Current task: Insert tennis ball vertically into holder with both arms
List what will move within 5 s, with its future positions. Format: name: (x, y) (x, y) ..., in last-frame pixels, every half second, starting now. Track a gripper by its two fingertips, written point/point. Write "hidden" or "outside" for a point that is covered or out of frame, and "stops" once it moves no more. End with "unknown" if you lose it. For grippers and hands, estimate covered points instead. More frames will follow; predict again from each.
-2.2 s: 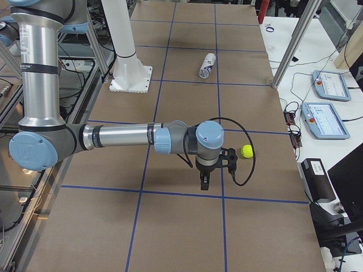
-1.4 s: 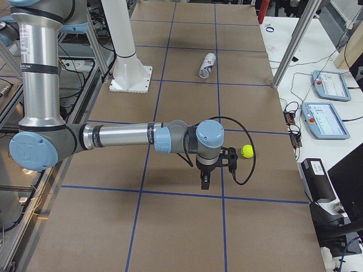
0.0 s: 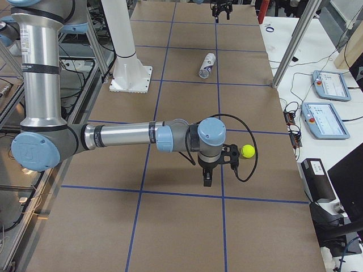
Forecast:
robot's left gripper: (227, 20)/(217, 23) (224, 32)/(211, 34) (223, 42)/(210, 45) (216, 52)/(203, 53) (209, 60)/(197, 60) (207, 65)/(195, 65) (209, 68)/(197, 68) (210, 69)/(198, 69) (210, 71)/(198, 71) stops

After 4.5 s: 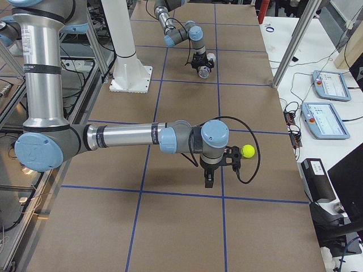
white tennis ball can: (208, 65) (208, 65) (208, 66) (210, 63) (214, 57) (217, 51) (216, 41) (213, 31) (209, 25) stops
robot's left gripper: (210, 72)/(198, 72) (210, 72)/(198, 72) (209, 73)/(199, 73) (212, 71)/(202, 72) (221, 59)/(211, 63) (223, 43)/(214, 49) (223, 27)/(215, 31) (217, 16)/(210, 19) (212, 10)/(205, 14) (212, 11)/(206, 14) (213, 13)/(207, 16)
robot's right gripper: (208, 163)/(208, 183) (208, 164)/(208, 184) (208, 164)/(208, 184) (208, 164)/(208, 184) (209, 163)/(209, 183) (211, 161)/(212, 181) (212, 159)/(213, 179) stops

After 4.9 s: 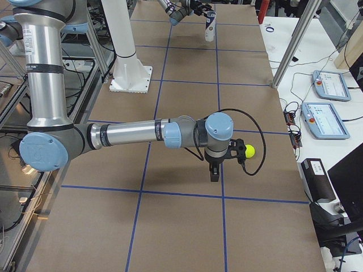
white tennis ball can: (210, 26) (211, 27) (211, 28) (212, 29) (213, 30) (214, 31) (220, 41) (226, 55) (223, 62) (220, 67) (220, 69)
robot's left gripper: (213, 13)/(206, 16) (213, 14)/(207, 18) (213, 15)/(207, 19) (214, 15)/(208, 19) (213, 16)/(208, 20) (216, 17)/(210, 20) (227, 23)/(220, 26) (231, 39)/(224, 42) (230, 48)/(223, 52) (227, 51)/(220, 55) (226, 52)/(218, 56)

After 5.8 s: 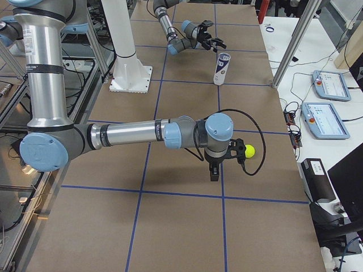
yellow tennis ball: hidden hidden (194, 138) (194, 138) (194, 138) (194, 138) (194, 138) (197, 134) (201, 129) (205, 124) (210, 113)
robot's left gripper: (226, 47)/(217, 50) (225, 37)/(217, 41) (221, 37)/(214, 42) (220, 39)/(213, 45) (220, 40)/(213, 46) (220, 41)/(213, 46) (220, 41)/(213, 46) (220, 41)/(213, 47) (220, 42)/(213, 47) (219, 45)/(212, 50) (215, 54)/(208, 60)
robot's right gripper: (212, 157)/(213, 177) (212, 155)/(214, 174) (210, 145)/(211, 163) (205, 130)/(206, 146) (198, 131)/(200, 145) (193, 133)/(195, 146) (191, 132)/(193, 145) (194, 131)/(196, 143) (195, 133)/(197, 142) (203, 122)/(205, 132) (214, 108)/(216, 117)

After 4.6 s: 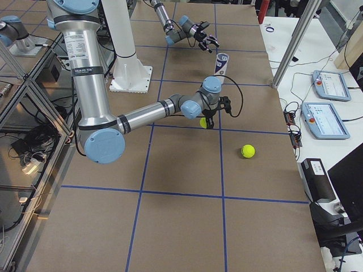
yellow tennis ball: (206, 122) (212, 110) (218, 98) (223, 86) (225, 78) (227, 69) (228, 62) (228, 56) (228, 52) stops
robot's left gripper: (218, 47)/(211, 52) (215, 57)/(207, 62) (215, 62)/(208, 67) (217, 65)/(210, 71) (218, 66)/(211, 72) (221, 66)/(214, 72) (223, 66)/(216, 72) (223, 68)/(216, 75) stops
robot's right gripper: (206, 119)/(209, 128) (216, 104)/(218, 113) (221, 91)/(223, 100) (224, 82)/(226, 92) (226, 74)/(228, 84) (228, 66)/(229, 75) (228, 59)/(229, 69) (228, 54)/(229, 64) (229, 46)/(230, 55) (227, 45)/(228, 53) (226, 47)/(227, 56)

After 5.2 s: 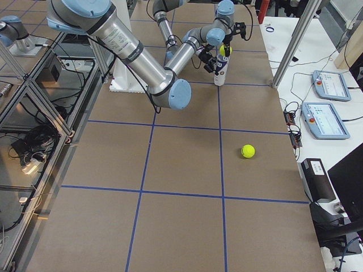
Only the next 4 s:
yellow tennis ball: (226, 50) (224, 55) (223, 58) hidden hidden hidden hidden hidden hidden
robot's right gripper: (226, 48)/(227, 56) (225, 49)/(226, 57) (225, 46)/(226, 58) (226, 47)/(228, 59) (236, 60)/(239, 71) (251, 87)/(258, 98) (258, 122)/(267, 133) (252, 137)/(262, 149) (243, 143)/(253, 154)

